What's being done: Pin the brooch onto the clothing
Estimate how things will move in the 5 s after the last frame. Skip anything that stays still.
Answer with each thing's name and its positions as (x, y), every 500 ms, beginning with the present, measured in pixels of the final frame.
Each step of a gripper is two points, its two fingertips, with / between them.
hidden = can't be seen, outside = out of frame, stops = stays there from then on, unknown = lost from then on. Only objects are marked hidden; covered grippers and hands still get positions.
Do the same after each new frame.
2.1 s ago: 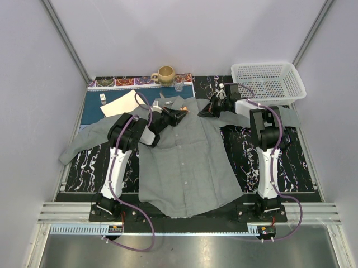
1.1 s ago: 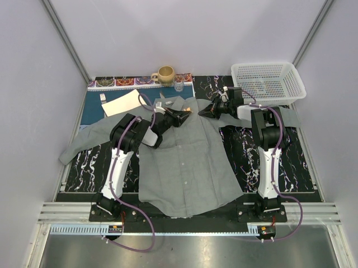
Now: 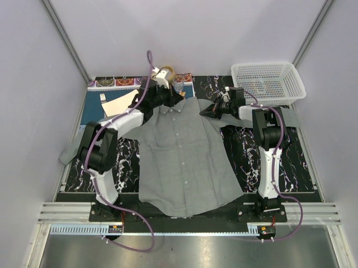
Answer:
orange brooch: (182, 94) hidden (179, 102) (187, 109) (190, 108) stops
robot's left gripper: (183, 98)/(183, 98) (186, 111)/(186, 111) (180, 106)/(180, 106) (188, 111)/(188, 111) (191, 110)/(191, 110) stops

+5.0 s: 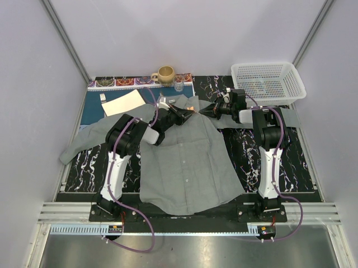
robot's right gripper: (200, 112)/(200, 112) (200, 112)/(200, 112) (200, 112)/(200, 112) (201, 109)/(203, 112) (205, 108)/(209, 111) (202, 117)/(205, 119) (203, 117)/(203, 117) stops

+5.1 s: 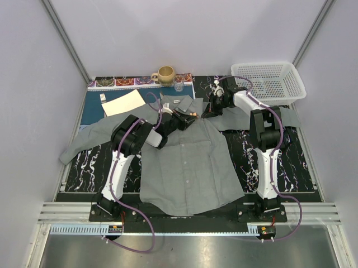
orange brooch: (194, 114) (193, 114) (192, 114) (193, 114) (194, 113) (193, 113) (192, 113) (190, 112) (190, 111) (189, 110) (189, 108)
robot's left gripper: (196, 117)/(196, 117) (196, 116)/(196, 116) (194, 116)/(194, 116) (195, 117)/(195, 117) (196, 116)/(196, 116) (196, 116)/(196, 116) (195, 117)/(195, 117) (192, 113)/(192, 113) (192, 113)/(192, 113) (190, 112)/(190, 112) (190, 111)/(190, 111)

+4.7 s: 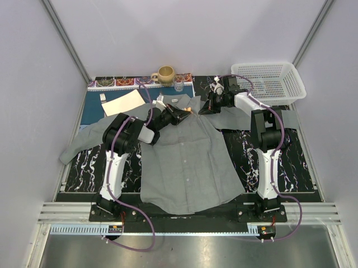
orange brooch: (188, 109) (189, 108) (190, 108) (190, 108) (189, 109) (189, 109) (189, 110) (191, 110) (193, 112) stops
robot's left gripper: (190, 112)/(190, 112) (191, 111)/(191, 111) (192, 110)/(192, 110) (191, 110)/(191, 110) (191, 111)/(191, 111) (190, 112)/(190, 112) (191, 113)/(191, 113) (193, 113)/(193, 113) (198, 116)/(198, 116) stops

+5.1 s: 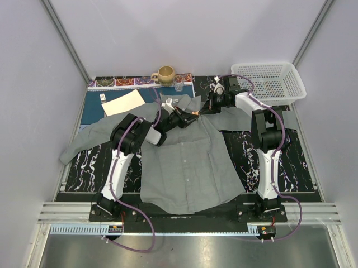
robot's right gripper: (199, 114)/(199, 114) (198, 113)/(204, 116) (209, 108)/(213, 109) (206, 114)/(210, 114) (203, 116)/(205, 117) (202, 117)/(203, 117) stops

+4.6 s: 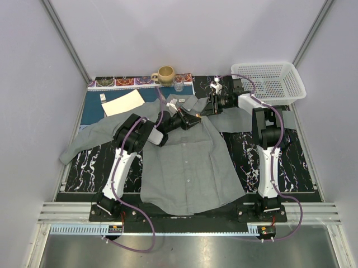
orange brooch: (198, 115) (198, 115) (195, 112) (197, 112) (202, 117) (202, 118) (202, 118) (204, 119) stops
robot's left gripper: (202, 119)/(202, 119) (202, 119)/(202, 119) (197, 118)/(197, 118) (195, 109)/(196, 110) (198, 118)/(200, 120) (186, 105)/(190, 106) (175, 122)/(176, 122) (167, 118)/(167, 118) (173, 119)/(180, 122) (180, 127)/(182, 128) (170, 128)/(171, 128)
robot's right gripper: (200, 115)/(202, 115) (200, 116)/(202, 116) (201, 111)/(204, 111) (211, 114)/(214, 114) (221, 119)/(224, 118) (226, 119)/(229, 118) (229, 119)/(232, 117) (231, 118)/(235, 116) (221, 116)/(227, 114) (222, 121)/(225, 119) (226, 120)/(230, 117)

